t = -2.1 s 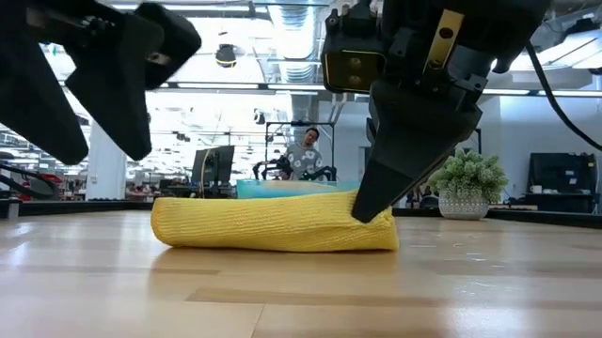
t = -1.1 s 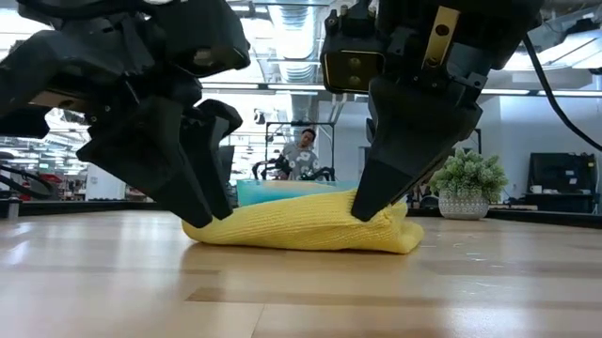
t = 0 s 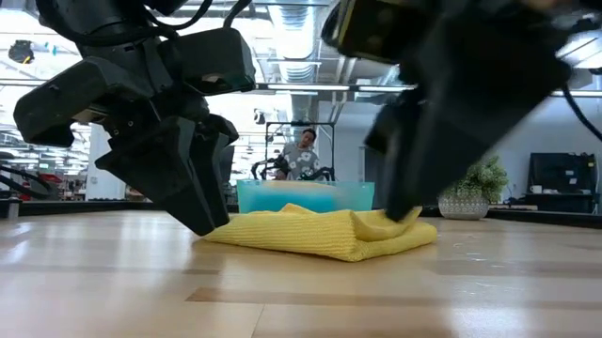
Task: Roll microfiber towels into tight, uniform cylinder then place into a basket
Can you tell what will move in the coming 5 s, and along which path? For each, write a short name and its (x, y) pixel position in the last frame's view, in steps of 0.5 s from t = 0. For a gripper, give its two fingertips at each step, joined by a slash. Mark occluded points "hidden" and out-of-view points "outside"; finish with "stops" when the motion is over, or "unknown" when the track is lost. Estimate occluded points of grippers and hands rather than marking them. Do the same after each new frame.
yellow microfiber towel: (325, 231) (325, 231) (325, 231) (325, 231) (325, 231) (325, 231) (327, 232) (330, 233) (331, 234) (334, 234) (343, 236)
robot's left gripper: (222, 227)/(207, 234) (222, 227)/(207, 234) (227, 224)/(219, 228) (227, 224)/(223, 226) (230, 222)/(229, 223) (226, 222)/(227, 221) (206, 225)/(208, 221) (204, 188)/(179, 204) (235, 193)/(216, 211) (238, 229)/(221, 252) (229, 260)/(227, 262)
robot's right gripper: (404, 197)/(378, 215) (545, 179)/(511, 173) (432, 177)/(423, 169) (371, 179)/(359, 170) (379, 199)/(349, 184) (353, 264)/(326, 232) (340, 279)/(337, 264) (356, 280)/(354, 276) (358, 283)/(356, 279) (361, 285)/(359, 281) (378, 292)/(376, 288)

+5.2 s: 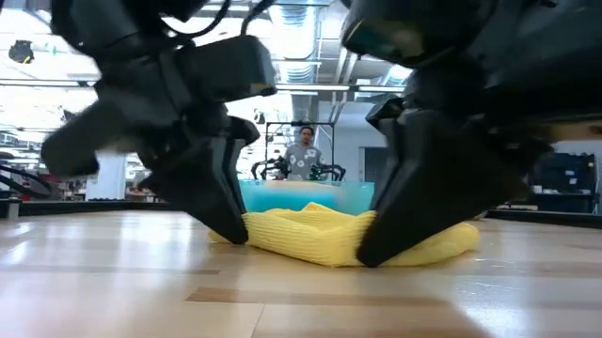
yellow microfiber towel: (346, 237) (318, 216) (360, 191) (401, 200) (418, 217) (440, 231) (461, 246) (480, 239) (499, 232) (507, 231) (513, 231)
robot's left gripper: (225, 260)/(225, 261) (145, 197)/(144, 197) (162, 189)/(161, 188) (227, 185)/(227, 185) (269, 189)/(270, 189) (262, 196)/(265, 190) (234, 213)/(211, 211) (278, 269)/(235, 289) (346, 230)/(334, 248) (386, 198)/(381, 210) (394, 201)/(406, 205)
robot's right gripper: (383, 285)/(382, 284) (462, 237)/(458, 236) (467, 166)/(465, 167) (501, 195)/(501, 197) (524, 231)/(524, 233) outside (569, 259)/(569, 259) (511, 225)/(512, 226) (516, 226)/(517, 227) (517, 225)/(518, 237) (507, 214)/(507, 230)

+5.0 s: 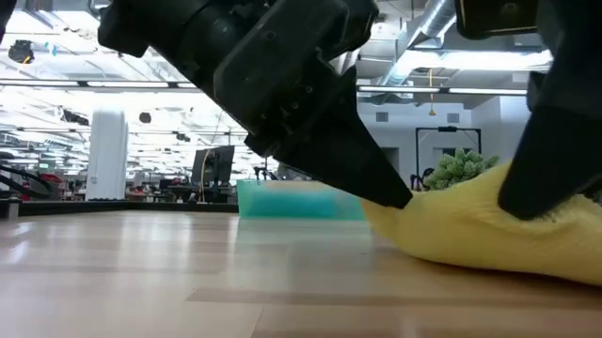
yellow microfiber towel: (513, 231) (524, 231) (523, 243) (518, 256) (520, 258) (522, 259) (537, 255) (548, 228) (550, 233) (550, 244) (550, 244)
robot's left gripper: (394, 201)/(406, 205) (391, 201)/(405, 203) (397, 200)/(412, 198) (393, 204)/(407, 203) (348, 242)/(355, 249) (377, 278)/(393, 286) (408, 254)/(430, 259) (465, 192)/(495, 186) (459, 194)/(490, 183) (448, 255)/(478, 253) (444, 264)/(473, 263)
robot's right gripper: (507, 214)/(507, 230) (578, 211)/(563, 229) (571, 240)/(556, 253) (543, 218)/(524, 253) (545, 69)/(546, 109) (580, 190)/outside (578, 247)/outside (560, 250)/(594, 265) (550, 248)/(586, 265) (542, 247)/(577, 264) (559, 239)/(573, 252)

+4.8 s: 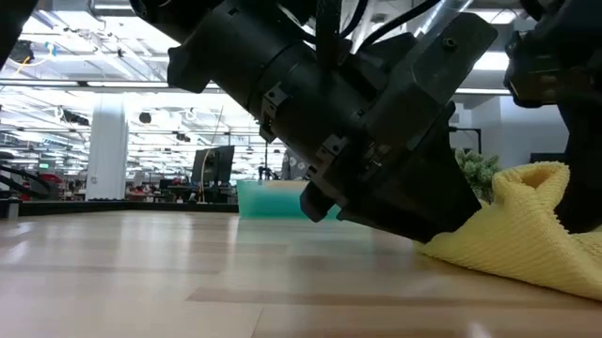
yellow microfiber towel: (550, 244) (550, 244) (550, 245) (548, 256) (544, 263) (543, 262) (541, 263) (541, 264) (544, 259) (548, 250) (550, 247)
robot's left gripper: (445, 261)/(475, 259) (442, 267)/(470, 266) (441, 269)/(469, 268) (440, 268)/(469, 269) (422, 235)/(444, 237) (419, 217)/(435, 229) (433, 173)/(450, 181) (434, 240)/(450, 246) (410, 260)/(428, 265) stops
robot's right gripper: (540, 246)/(561, 261) (586, 124)/(587, 147) (488, 160)/(489, 163) (505, 263)/(506, 265) (526, 291)/(526, 292) (545, 310)/(545, 311) (550, 314)/(550, 315) (550, 315)/(550, 316) (550, 286)/(549, 288) outside outside

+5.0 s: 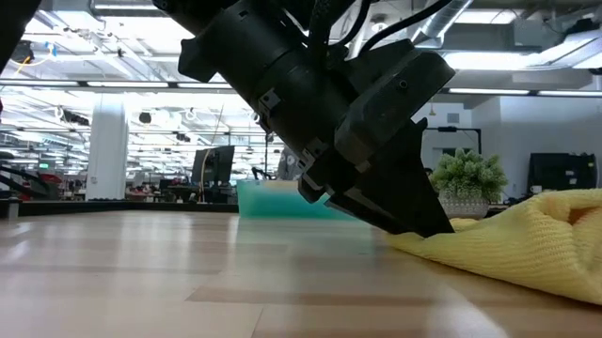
yellow microfiber towel: (550, 247) (550, 247) (550, 245) (522, 244) (517, 246) (514, 247) (519, 249) (524, 250) (522, 249) (513, 249) (506, 250)
robot's left gripper: (407, 262)/(425, 267) (407, 261)/(426, 266) (408, 260)/(426, 265) (369, 245)/(379, 253) (356, 238)/(368, 244) (356, 250)/(366, 252) (387, 286)/(387, 286) (402, 268)/(402, 268) (410, 221)/(410, 222) (338, 253)/(338, 253) (367, 287)/(367, 287)
robot's right gripper: outside (478, 183)/(478, 185) (509, 257)/(510, 258) (507, 283)/(508, 284) (470, 273)/(472, 275) (458, 268)/(459, 269) (451, 264)/(452, 265) (449, 263)/(450, 264) (452, 263)/(453, 264) (451, 262)/(452, 264) (428, 250)/(430, 251)

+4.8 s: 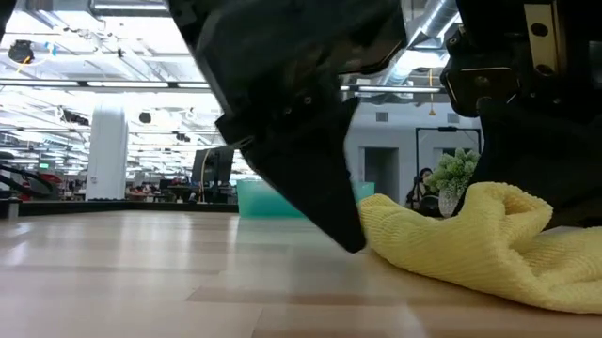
yellow microfiber towel: (508, 250) (504, 250) (499, 250) (495, 250) (495, 250) (502, 250) (511, 250) (516, 243) (517, 236) (508, 230) (495, 224)
robot's left gripper: (352, 250)/(352, 250) (366, 297)/(366, 298) (338, 296)/(327, 323) (314, 245)/(299, 274) (370, 229)/(361, 257) (407, 239)/(398, 268) (414, 250)/(413, 254) (401, 254)/(400, 255) (400, 235)/(399, 236) (391, 241)/(391, 242) (397, 245)/(397, 245)
robot's right gripper: (440, 255)/(441, 257) (427, 249)/(428, 251) (427, 249)/(428, 250) (430, 251)/(431, 252) (430, 251)/(432, 252) (431, 251)/(433, 253) (441, 259)/(442, 260) (462, 268)/(462, 270) (478, 272)/(471, 279) (570, 140)/(538, 163) outside

